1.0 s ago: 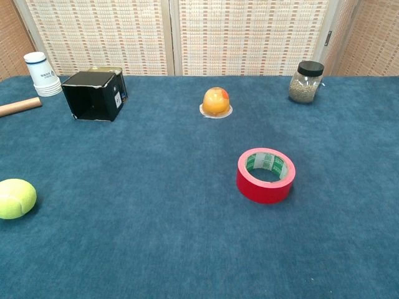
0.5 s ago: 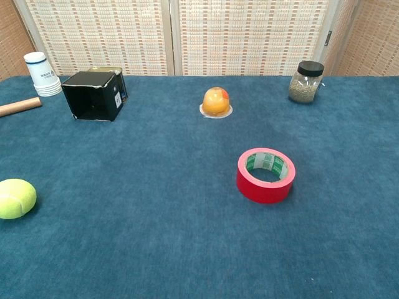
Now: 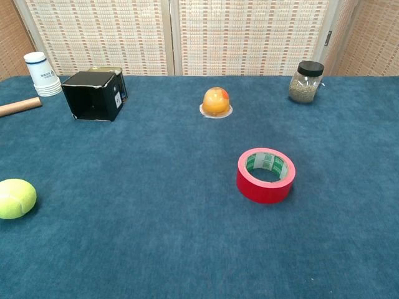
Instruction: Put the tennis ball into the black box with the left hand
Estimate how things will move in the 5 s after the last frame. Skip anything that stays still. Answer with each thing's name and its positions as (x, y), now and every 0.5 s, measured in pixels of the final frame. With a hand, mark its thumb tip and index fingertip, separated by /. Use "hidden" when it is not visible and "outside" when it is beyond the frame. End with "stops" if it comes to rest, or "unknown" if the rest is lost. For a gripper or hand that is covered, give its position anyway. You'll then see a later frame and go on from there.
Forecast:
yellow tennis ball: (14, 199) (14, 199) (14, 199) (14, 199) (14, 199) (14, 199) (18, 192) (30, 176) (49, 161) (64, 154) (80, 146)
left robot hand: outside outside outside outside (26, 252)/(12, 260) (30, 239)/(16, 247) (38, 221)/(24, 229) (51, 197)/(37, 205) (59, 182)/(46, 189) (69, 172)/(56, 178) (87, 165)/(74, 171)

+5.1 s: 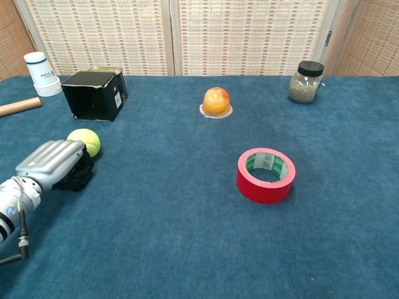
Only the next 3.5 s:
yellow tennis ball: (83, 144) (84, 139) (88, 128) (92, 115) (93, 100) stops
left robot hand: (90, 164)/(77, 169) (95, 154)/(83, 158) (99, 144)/(89, 143) (110, 141)/(106, 127) (114, 132)/(113, 104) (112, 135)/(111, 107) outside outside

